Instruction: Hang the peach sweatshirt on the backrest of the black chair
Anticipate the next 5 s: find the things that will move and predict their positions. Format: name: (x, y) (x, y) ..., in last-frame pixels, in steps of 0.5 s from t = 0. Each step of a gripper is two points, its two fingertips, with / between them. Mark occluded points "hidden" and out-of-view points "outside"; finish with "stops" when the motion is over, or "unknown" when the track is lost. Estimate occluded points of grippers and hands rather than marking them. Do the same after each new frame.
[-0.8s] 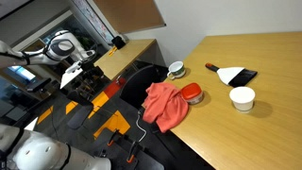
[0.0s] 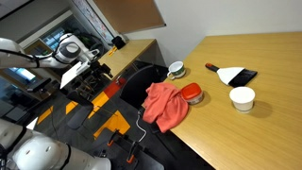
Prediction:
peach sweatshirt: (166, 106) (166, 106) (166, 106) (166, 106) (166, 106) (166, 106) (166, 106) (166, 106) (165, 106) (164, 104) (158, 100)
gripper: (112, 77)/(104, 81) (129, 73)/(122, 78) (135, 74)/(128, 79) (137, 76)/(131, 82) (141, 81)/(135, 88) (146, 82)/(141, 89) (151, 84)/(145, 91) (153, 86)/(148, 92) (152, 89)/(150, 90) (146, 85)/(146, 86) (136, 79)/(136, 80)

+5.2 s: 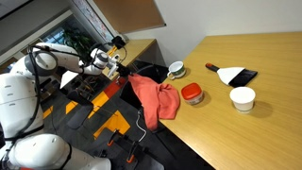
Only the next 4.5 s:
peach sweatshirt: (155, 99) (149, 93) (143, 88) (139, 87) (138, 85) (138, 85) (137, 83) (136, 81) (135, 79) (140, 86)
gripper: (133, 76)/(132, 77) (127, 68)/(127, 69) (124, 64)/(123, 65) (119, 61)/(119, 62) (116, 59)/(115, 59) (116, 59)/(115, 60) (116, 55)/(116, 56) (112, 51)/(112, 52) (110, 53)/(110, 54) (113, 54)/(112, 56)

